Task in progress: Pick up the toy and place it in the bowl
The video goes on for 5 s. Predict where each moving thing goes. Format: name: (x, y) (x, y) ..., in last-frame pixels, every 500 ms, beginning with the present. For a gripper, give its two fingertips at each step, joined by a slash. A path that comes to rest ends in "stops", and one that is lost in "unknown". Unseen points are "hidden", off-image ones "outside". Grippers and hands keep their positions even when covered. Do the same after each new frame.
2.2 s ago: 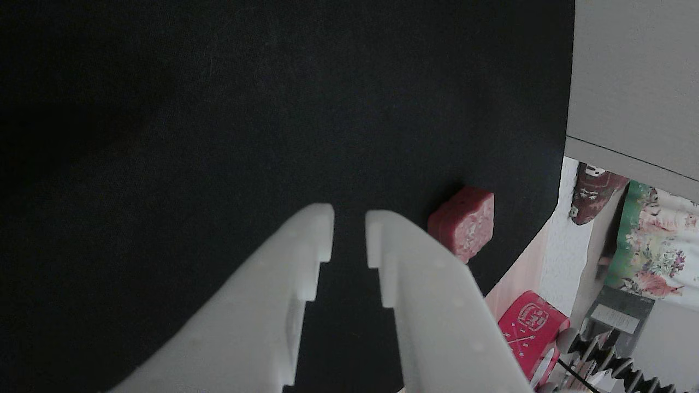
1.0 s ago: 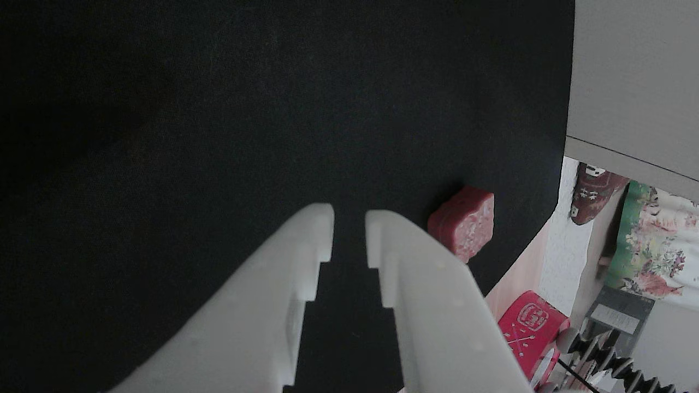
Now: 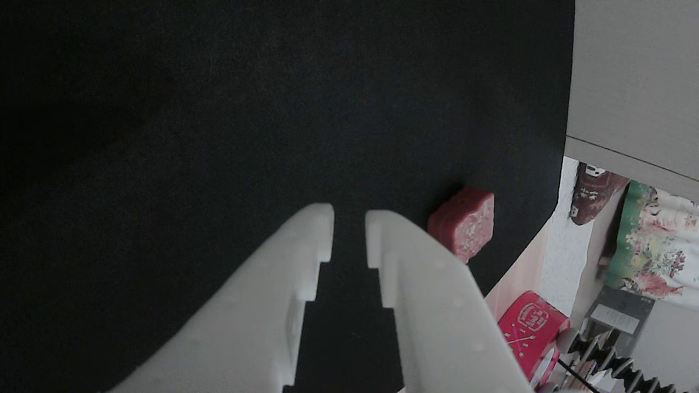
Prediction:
pink toy meat block: (461, 224) (461, 224) (461, 221) (404, 145) (335, 83) (266, 31) (239, 87) (270, 120) (286, 120) (315, 114) (366, 133)

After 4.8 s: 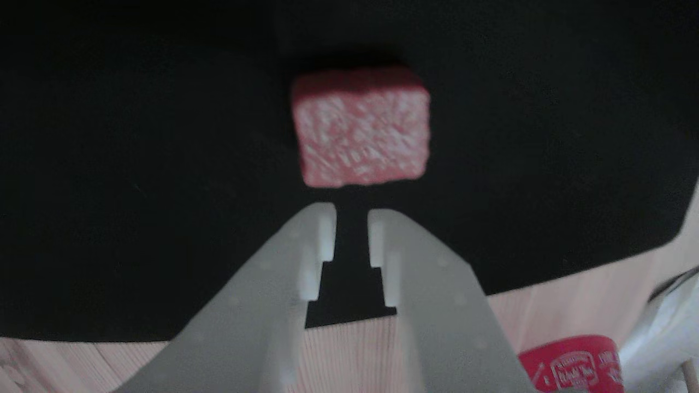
pink toy meat block: (360, 127) (374, 142) (441, 162) (446, 148) (467, 159) (500, 219) (494, 250) (464, 249) (419, 248) stops
white gripper: (329, 204)/(376, 211) (329, 204)/(376, 211) (329, 204)/(614, 233) (329, 204)/(662, 238) (329, 204)/(662, 238) (329, 204)/(662, 238) (329, 204)/(660, 238) (326, 203)/(602, 228) (321, 202)/(519, 214) stops

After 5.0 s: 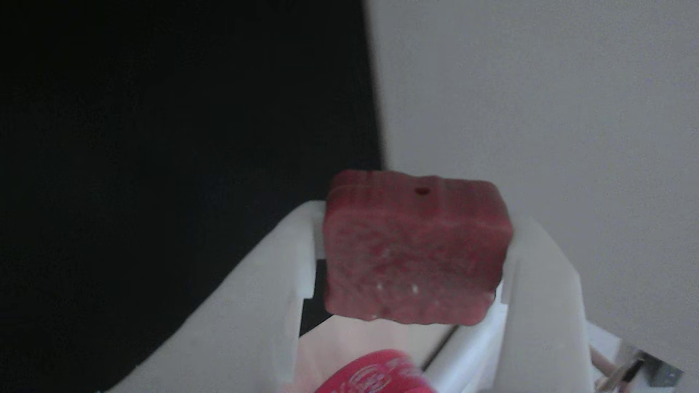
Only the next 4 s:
pink toy meat block: (416, 247) (415, 250) (415, 251) (386, 160) (356, 69) hidden hidden hidden hidden
white gripper: (319, 202)/(517, 216) (318, 204)/(515, 217) (318, 205)/(514, 218) (321, 206)/(522, 216) (324, 206)/(504, 214) (325, 206)/(441, 213) (325, 206)/(378, 213) stops

